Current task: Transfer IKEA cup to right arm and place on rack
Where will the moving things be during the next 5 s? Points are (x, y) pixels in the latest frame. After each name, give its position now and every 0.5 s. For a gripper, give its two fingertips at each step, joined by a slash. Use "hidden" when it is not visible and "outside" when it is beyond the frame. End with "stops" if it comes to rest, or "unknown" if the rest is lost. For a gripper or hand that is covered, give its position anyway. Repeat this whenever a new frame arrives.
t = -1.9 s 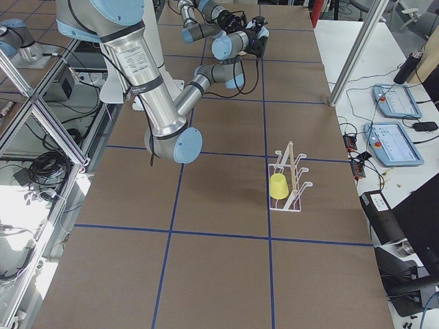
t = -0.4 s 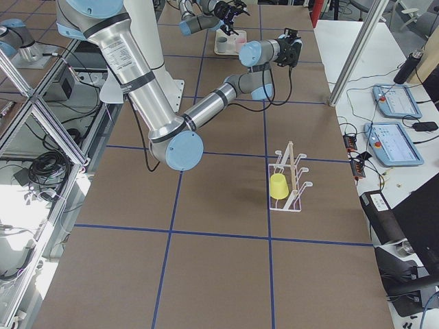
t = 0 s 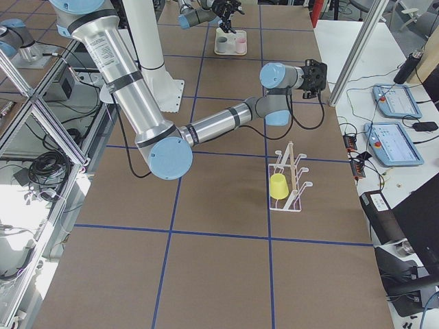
pale blue cup: hidden hidden hidden (332, 159) (323, 168) (315, 177) (312, 180) (310, 184) (309, 187) (308, 190) (308, 191)
robot's left gripper: (235, 32)/(243, 14) (233, 32)/(238, 19) (234, 26)/(238, 16) (235, 23)/(239, 14) (235, 24)/(239, 15) (235, 24)/(239, 15) (235, 24)/(239, 15) (235, 24)/(239, 15) (235, 24)/(239, 15) (234, 22)/(237, 15) (235, 18)/(235, 16)
robot's right gripper: (322, 73)/(320, 88) (342, 110)/(343, 126) (348, 141)/(352, 155) (341, 153)/(344, 166) (331, 163)/(334, 176) (322, 169)/(324, 181) (318, 174)/(321, 186) (317, 176)/(320, 189) (315, 172)/(318, 190) (319, 162)/(324, 181) (323, 130)/(330, 152)

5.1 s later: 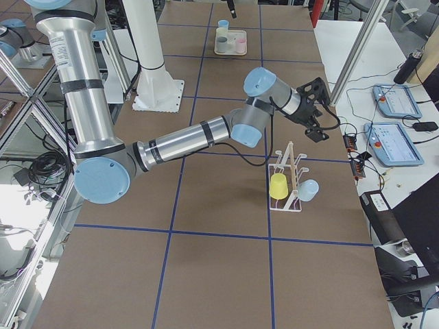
pink cup: (241, 45) (241, 45) (241, 45) (241, 45) (241, 45) (241, 45) (242, 41) (248, 33) (259, 25) (268, 25) (273, 24)
robot's left gripper: (235, 17)/(234, 17) (237, 19)/(234, 24) (244, 29)/(241, 35) (246, 33)/(243, 38) (246, 35)/(243, 40) (244, 39)/(242, 41) (243, 39)/(243, 39) (248, 26)/(248, 26) (261, 18)/(261, 18) (268, 23)/(268, 23) (268, 25)/(268, 25)
robot's right gripper: (320, 117)/(326, 138) (302, 86)/(306, 107) (290, 75)/(293, 97) (289, 73)/(292, 95) (289, 73)/(292, 95) (289, 73)/(292, 95) (289, 72)/(292, 94) (289, 70)/(292, 92) (288, 63)/(290, 85) (285, 49)/(285, 72) (280, 37)/(277, 60)

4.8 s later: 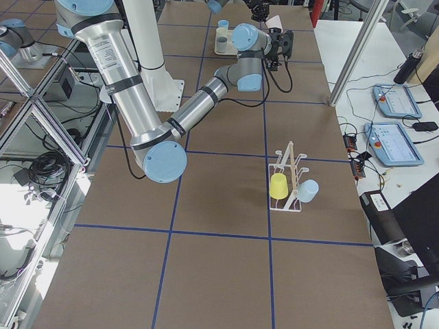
pink cup: (274, 25) (271, 22) (268, 21) (264, 26) (261, 33) (259, 37) (257, 39) (257, 39) (257, 39) (259, 39) (262, 40)
robot's left gripper: (268, 25)/(269, 25) (265, 25)/(265, 24) (259, 26)/(260, 25) (259, 31)/(259, 30) (251, 38)/(252, 37) (249, 41)/(249, 41) (248, 43)/(249, 42) (248, 42)/(248, 42) (248, 42)/(248, 42) (247, 42)/(247, 42) (242, 44)/(249, 35)
robot's right gripper: (282, 41)/(280, 64) (274, 31)/(270, 53) (264, 25)/(261, 46) (262, 26)/(258, 46) (265, 30)/(262, 49) (264, 31)/(261, 50) (261, 31)/(258, 50) (262, 27)/(259, 46) (262, 28)/(259, 47) (263, 30)/(261, 45) (264, 30)/(262, 44)

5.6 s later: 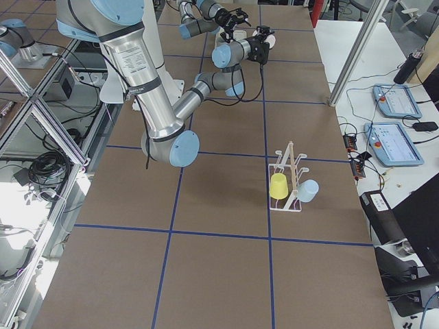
pink cup: (266, 40) (275, 78) (285, 116) (287, 139) (284, 153) (283, 159) (282, 161) (281, 162) (281, 162) (281, 163) (280, 168)
robot's left gripper: (238, 42)/(249, 25) (234, 30)/(243, 13) (230, 24)/(237, 9) (229, 21)/(234, 10) stops
robot's right gripper: (273, 33)/(271, 48) (282, 71)/(281, 86) (293, 111)/(294, 125) (294, 136)/(296, 149) (293, 147)/(295, 160) (291, 153)/(293, 165) (289, 152)/(291, 164) (289, 154)/(291, 166) (289, 155)/(290, 167) (288, 156)/(290, 168) (286, 152)/(289, 169)

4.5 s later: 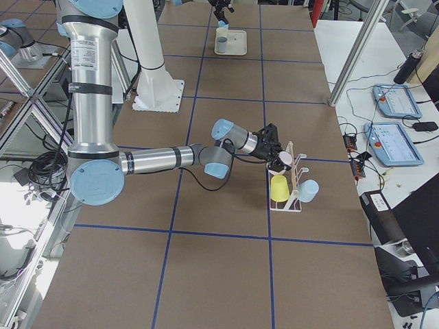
robot's left gripper: (228, 22)/(233, 12) (227, 23)/(232, 12) (227, 17)/(231, 9) (221, 8)/(221, 7) (216, 7)/(212, 10) (216, 10)/(210, 14) (226, 12)/(220, 16) (231, 13)/(226, 18) (231, 13)/(226, 18) (230, 14)/(225, 19) (229, 16)/(223, 21)
robot's right gripper: (288, 156)/(290, 168) (286, 151)/(289, 168) (281, 138)/(285, 155) (274, 122)/(279, 140) (270, 101)/(275, 121) (271, 82)/(272, 103) (271, 76)/(271, 97) stops

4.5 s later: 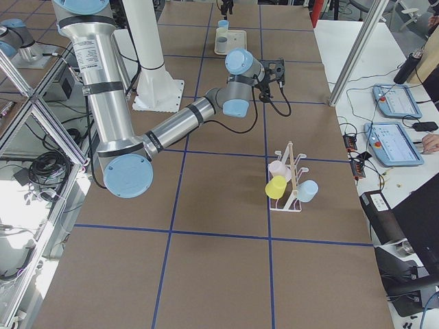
sky blue cup: (223, 27) (223, 27) (223, 27) (226, 24) (229, 22) (238, 16) (252, 9) (263, 6) (266, 15) (268, 22) (269, 22)
robot's left gripper: (230, 14)/(225, 19) (229, 16)/(223, 21) (227, 20)/(225, 23) (227, 23)/(226, 24) (228, 20)/(228, 21) (243, 7)/(242, 7) (257, 0)/(257, 0) (261, 3)/(262, 3) (263, 20)/(264, 20) (261, 25)/(262, 25) (260, 26)/(260, 26)
robot's right gripper: (271, 76)/(271, 97) (271, 76)/(271, 97) (271, 76)/(271, 97) (271, 76)/(271, 97) (271, 74)/(271, 95) (271, 74)/(271, 95) (272, 74)/(270, 95) (272, 72)/(269, 94) (271, 70)/(269, 91) (273, 60)/(270, 82) (267, 44)/(264, 65)

